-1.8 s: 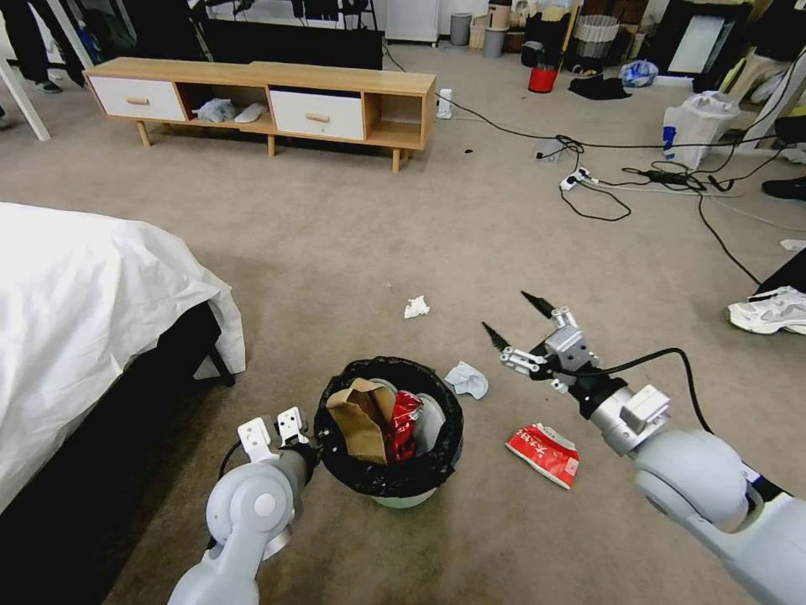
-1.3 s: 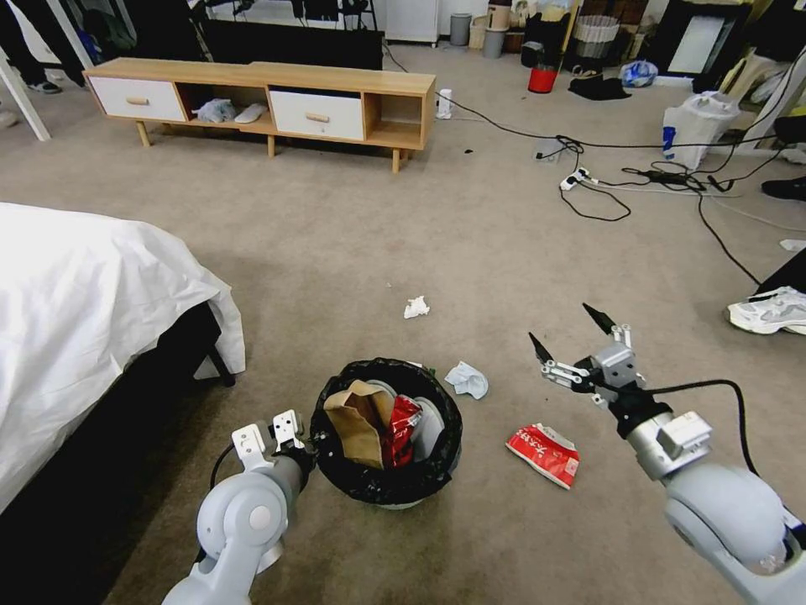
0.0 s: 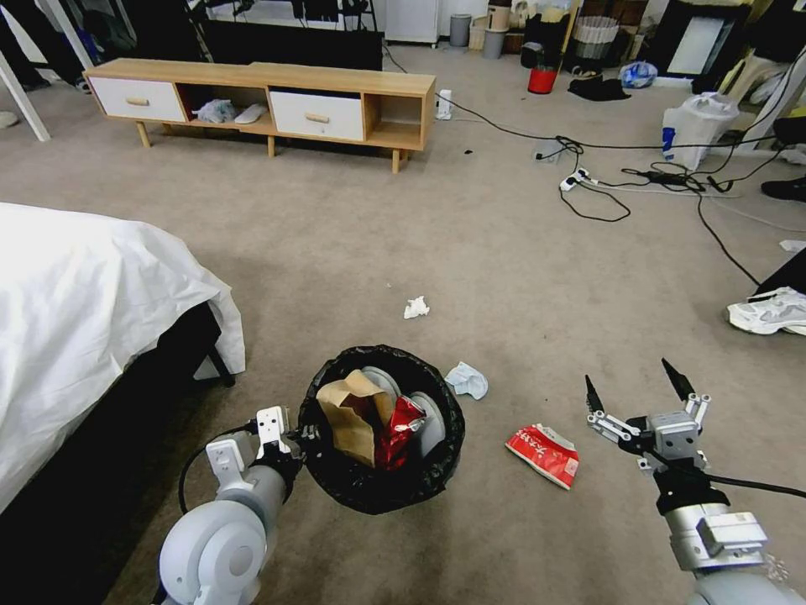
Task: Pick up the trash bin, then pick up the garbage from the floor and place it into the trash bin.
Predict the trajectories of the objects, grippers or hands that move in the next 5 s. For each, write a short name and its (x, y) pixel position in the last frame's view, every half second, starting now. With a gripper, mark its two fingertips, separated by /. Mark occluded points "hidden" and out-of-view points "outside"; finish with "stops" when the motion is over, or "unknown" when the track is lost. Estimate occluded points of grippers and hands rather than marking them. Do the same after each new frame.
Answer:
flattened red paper cup: (545, 455) (545, 455) (546, 458) (548, 465) (552, 476) (557, 495) (560, 507) stops
robot's right gripper: (665, 366)/(588, 380) (670, 368)/(592, 383) (667, 371)/(590, 387) (662, 367)/(586, 384) (665, 364)/(589, 381) (662, 364)/(587, 380) (656, 364)/(584, 384) (647, 379)/(585, 404) (612, 384)/(561, 411) (599, 394)/(554, 424) (607, 415)/(566, 450)

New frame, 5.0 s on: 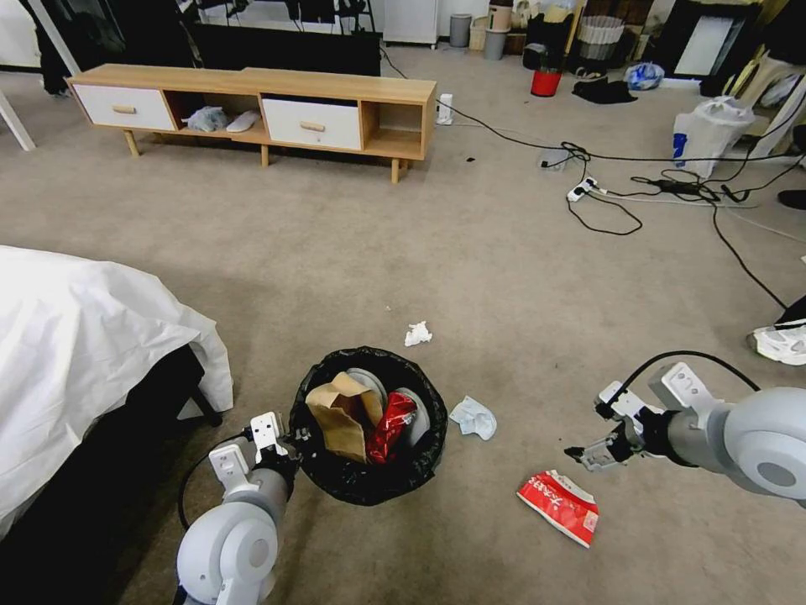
trash bin with black liner: (370, 426) (370, 427) (371, 430) (371, 433) (371, 435) (369, 439) (366, 439) (364, 440) stops
robot's left gripper: (306, 423)/(307, 423) (307, 424)/(308, 423) (307, 427)/(309, 426) (309, 430)/(310, 429) (307, 432)/(308, 432) (308, 435)/(309, 435) (306, 436)/(307, 435) (303, 437)/(305, 437) stops
robot's right gripper: (607, 415)/(566, 450) (614, 447)/(578, 487) (636, 464)/(601, 503) (642, 453)/(611, 495) (599, 440)/(576, 484) (587, 446)/(566, 489) (578, 449)/(558, 492) (573, 440)/(554, 482) (563, 444)/(544, 485) (557, 450)/(540, 491) (561, 451)/(545, 493)

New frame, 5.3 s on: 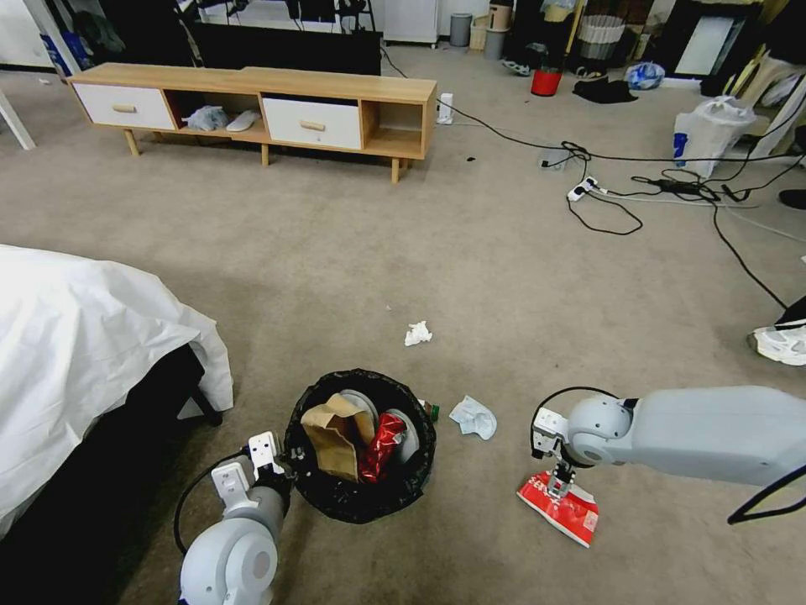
robot's right gripper: (566, 450)/(550, 491) (575, 445)/(558, 486) (588, 434)/(571, 474) (613, 420)/(593, 459) (602, 421)/(583, 461) (585, 421)/(568, 462) (570, 437)/(555, 478) (558, 444)/(545, 485) stops

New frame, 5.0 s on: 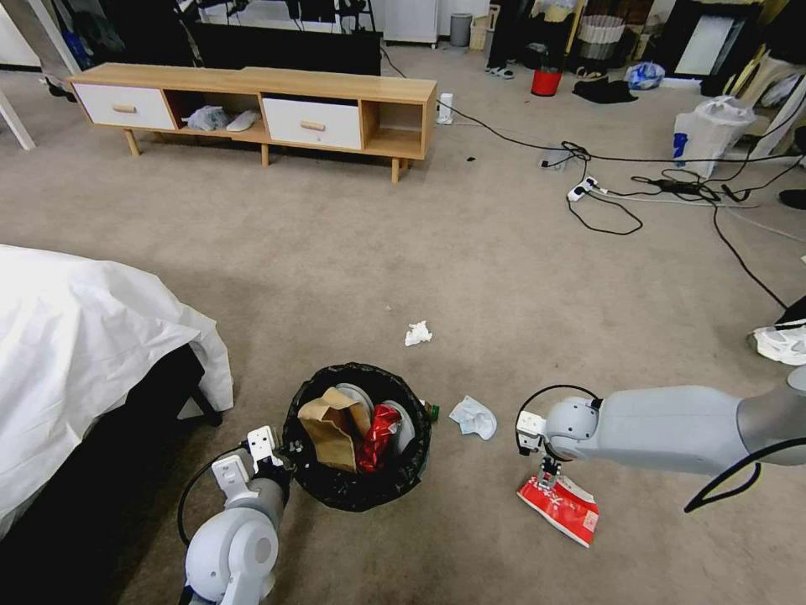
robot's right gripper: (553, 440)/(541, 481) (548, 447)/(534, 488) (548, 451)/(533, 492) (550, 451)/(535, 491) (548, 454)/(535, 492) (546, 466)/(539, 486) (541, 474)/(540, 477) (539, 476)/(539, 476) (535, 477)/(535, 477) (531, 478)/(531, 478) (531, 467)/(531, 467)

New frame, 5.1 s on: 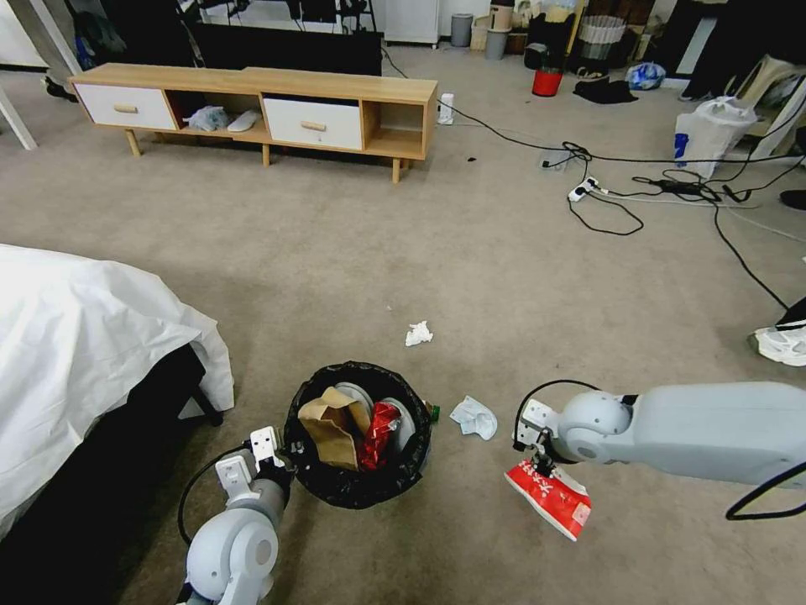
trash bin with black liner: (358, 435) (367, 444) (375, 453) (384, 453) (393, 447) (409, 447) (437, 449) (458, 451) (470, 452) (480, 454) (486, 456)
flattened red paper cup: (552, 495) (561, 470) (571, 444) (562, 415) (542, 384) (518, 368) (495, 373) (485, 385) (487, 396) (490, 408) (494, 421)
robot's left gripper: (301, 441)/(302, 441) (308, 446)/(309, 446) (316, 455)/(316, 455) (321, 454)/(321, 454) (328, 448)/(328, 447) (350, 445)/(351, 445) (378, 447)/(379, 447) (396, 451)/(397, 450) (405, 451)/(406, 451) (413, 455)/(413, 455) (419, 455)/(419, 455)
robot's right gripper: (534, 463)/(534, 463) (567, 436)/(567, 437) (582, 407)/(581, 408) (566, 387)/(565, 387) (545, 351)/(545, 351) (522, 327)/(521, 327) (494, 336)/(494, 336) (487, 355)/(487, 355) (490, 362)/(490, 362) (489, 376)/(488, 376) (492, 392)/(492, 392)

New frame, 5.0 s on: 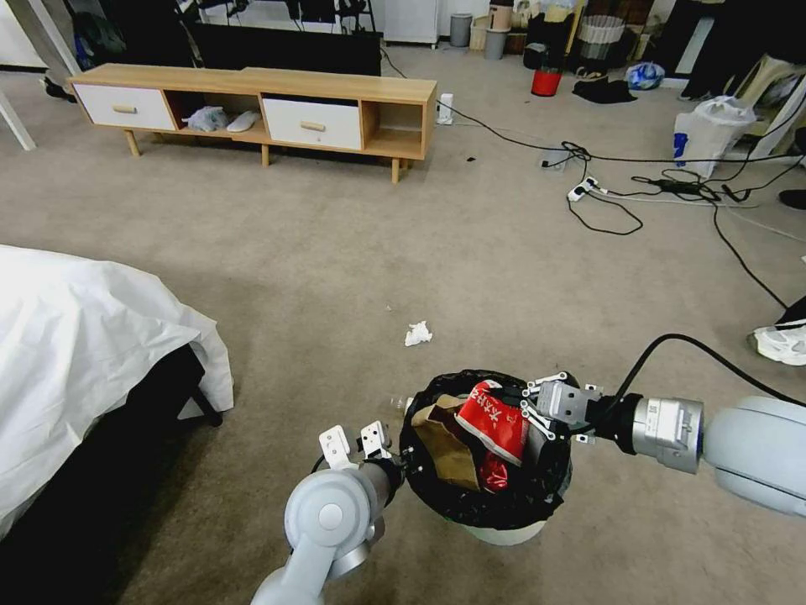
trash bin with black liner: (486, 456) (488, 456) (487, 455) (484, 454) (481, 454) (477, 454) (450, 451) (411, 442) (401, 456) (393, 464) (388, 465)
flattened red paper cup: (494, 421) (502, 428) (504, 429) (501, 428) (498, 428) (494, 427) (467, 429) (431, 425) (424, 438) (417, 447) (413, 449)
robot's left gripper: (419, 455)/(419, 455) (421, 452)/(422, 452) (422, 451)/(422, 451) (419, 452)/(420, 452) (416, 453)/(417, 452) (412, 453)/(412, 452) (385, 451)/(386, 451) (348, 444)/(349, 444) (337, 456)/(337, 456) (326, 463)/(327, 462) (319, 458)/(319, 458)
robot's right gripper: (492, 392)/(492, 392) (501, 402)/(501, 402) (502, 406)/(502, 406) (501, 387)/(496, 414) (506, 365)/(493, 428) (501, 349)/(486, 419) (517, 306)/(490, 377) (563, 274)/(520, 337) (607, 279)/(551, 332) (627, 315)/(564, 356) (627, 333)/(565, 370)

